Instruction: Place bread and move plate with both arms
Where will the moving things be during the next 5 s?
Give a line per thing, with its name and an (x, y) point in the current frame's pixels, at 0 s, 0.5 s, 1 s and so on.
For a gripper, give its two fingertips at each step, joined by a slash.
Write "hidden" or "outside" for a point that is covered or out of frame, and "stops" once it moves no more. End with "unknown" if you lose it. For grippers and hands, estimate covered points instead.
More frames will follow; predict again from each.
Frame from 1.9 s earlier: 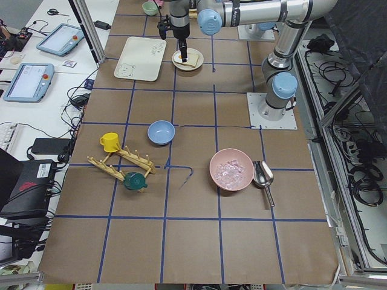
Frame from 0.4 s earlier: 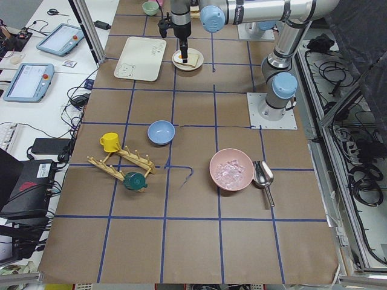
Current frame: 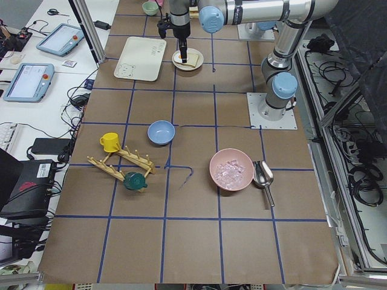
robot's right gripper: outside outside outside outside (186, 6)/outside (188, 14)/(189, 6) (192, 16)/(193, 10) stops

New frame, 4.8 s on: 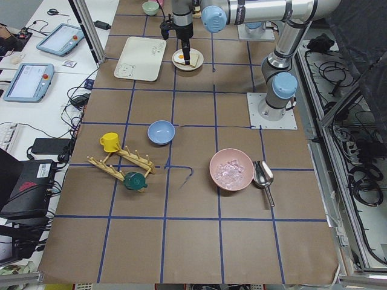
robot's right gripper: (193, 14)/(193, 11) (193, 14)/(193, 11) (193, 13)/(193, 12) (192, 11)/(192, 10) (190, 5)/(190, 5) (184, 6)/(184, 6) (178, 26)/(178, 26) (182, 47)/(182, 47) (189, 55)/(189, 55) (188, 57)/(189, 56) (186, 59)/(188, 55)

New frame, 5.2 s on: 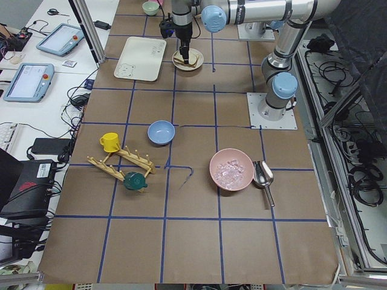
cream round plate: (187, 59) (187, 59) (187, 59) (187, 59) (187, 59) (187, 59) (187, 59) (187, 59) (180, 54) (166, 52) (149, 52)
robot's left gripper: (187, 65)/(186, 53) (185, 67)/(184, 55) (181, 67)/(182, 55) (180, 68)/(182, 57) (179, 71)/(182, 62) (179, 73)/(182, 66) (182, 73)/(183, 69) (182, 70)/(182, 70) (174, 65)/(174, 64) (162, 60)/(162, 59) (145, 61)/(145, 60)
robot's right gripper: (185, 58)/(187, 52) (175, 31)/(176, 24) (178, 9)/(176, 2) (182, 3)/outside outside stops

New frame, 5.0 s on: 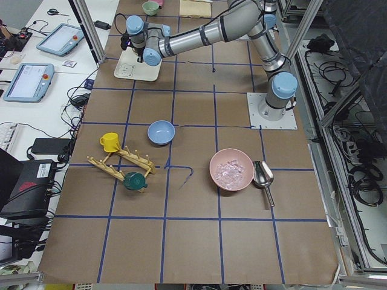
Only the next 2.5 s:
robot's left gripper: (144, 61)/(144, 60) (139, 65)/(139, 65) (138, 68)/(139, 60) (140, 69)/(142, 56) (154, 60)/(154, 46) (168, 60)/(165, 47)

